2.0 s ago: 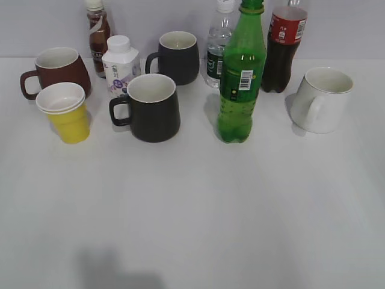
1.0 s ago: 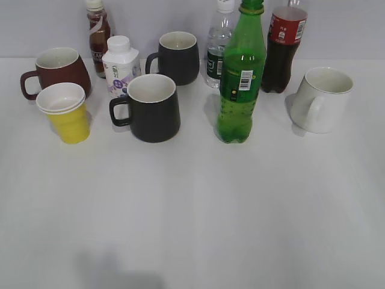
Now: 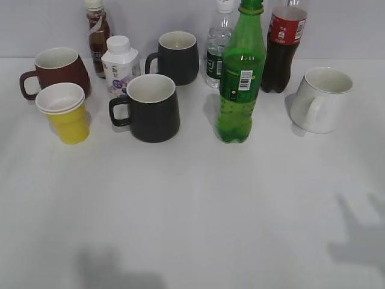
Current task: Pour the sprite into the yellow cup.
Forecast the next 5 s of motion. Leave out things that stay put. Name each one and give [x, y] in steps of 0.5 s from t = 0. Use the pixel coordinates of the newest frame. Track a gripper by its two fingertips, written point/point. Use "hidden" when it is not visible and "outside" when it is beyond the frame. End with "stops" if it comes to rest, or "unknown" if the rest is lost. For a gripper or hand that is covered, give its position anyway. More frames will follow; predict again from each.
yellow paper cup: [65, 112] [65, 112] [65, 112] [65, 112] [66, 110] [67, 107] [63, 112] [80, 126] [99, 140] [116, 153] [123, 157]
green Sprite bottle: [242, 75] [242, 75] [242, 75] [242, 75] [242, 75] [242, 75] [242, 75] [242, 75] [238, 74] [233, 71] [220, 75]
robot's left gripper: outside outside outside/[13, 97] [28, 121]/[62, 128] [50, 117]/[84, 123] [69, 108]/[94, 112] [65, 116]/[85, 119] [91, 121]/[108, 133] [111, 138]/[125, 152] [135, 152]/[147, 169] [137, 153]/[149, 170]
robot's right gripper: outside outside [322, 85]/[365, 73] [320, 78]/[362, 69] [316, 83]/[357, 74] [306, 89]/[346, 81] [267, 96]/[301, 82] [233, 104]/[263, 92] [217, 91]/[244, 81] [212, 81]/[231, 73] [197, 94]/[212, 76]

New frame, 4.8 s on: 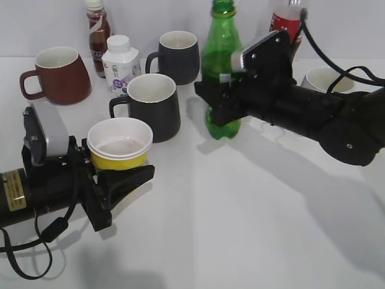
yellow paper cup: [120, 156] [127, 159] [143, 146] [151, 152] [159, 158] [162, 160] [163, 163] stops
green Sprite bottle: [223, 74] [215, 76] [212, 84] stops
robot's left gripper: [137, 153]/[149, 170] [145, 156]/[155, 175] [163, 142]/[172, 163] [177, 154]/[187, 174] [178, 155]/[188, 176] [179, 156]/[188, 177] [181, 160]/[189, 182] stops
robot's right gripper: [199, 90]/[217, 77] [201, 97]/[213, 73] [202, 97]/[209, 70] [205, 87]/[209, 59] [208, 91]/[209, 63] [210, 91]/[208, 64] [210, 91]/[208, 64] [209, 88]/[206, 62] stops

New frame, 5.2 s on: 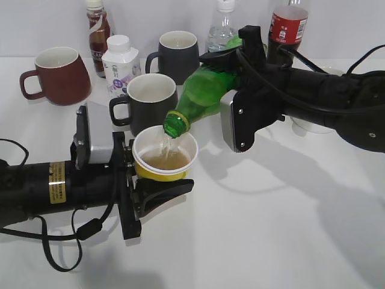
yellow paper cup: [164, 166] [164, 166] [162, 163] [154, 138] [108, 104] [53, 87] [60, 103] [70, 108] stops
green Sprite bottle: [213, 85] [213, 85] [214, 80] [215, 64] [234, 50] [239, 50] [240, 53] [240, 54] [238, 60] [236, 67] [238, 74]
robot's left gripper: [181, 161]/[189, 184] [181, 161]/[189, 184] [180, 160]/[189, 182] [174, 134]/[184, 154] [124, 102]/[141, 112] [58, 81]/[78, 87] [67, 110]/[86, 114] [77, 110]/[96, 115] [68, 119]/[95, 126] [47, 132]/[77, 140] [21, 138]/[53, 141]
robot's right gripper: [208, 85]/[205, 59] [208, 85]/[205, 59] [206, 85]/[207, 58] [201, 84]/[213, 59] [213, 64]/[233, 48] [218, 59]/[239, 47] [217, 64]/[238, 53] [217, 64]/[238, 53] [217, 65]/[237, 55] [212, 77]/[233, 68] [213, 84]/[241, 72]

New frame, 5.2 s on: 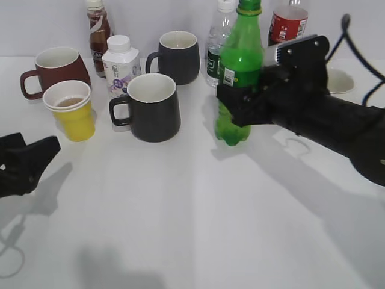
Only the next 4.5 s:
green Sprite bottle: [240, 76] [248, 79] stops
robot's left gripper: [21, 141]/[52, 143] [0, 184]/[36, 183] outside/[1, 236] outside stops
robot's right gripper: [222, 93]/[250, 82] [244, 127]/[274, 118] [280, 140]/[314, 132] [361, 208]/outside outside outside stops

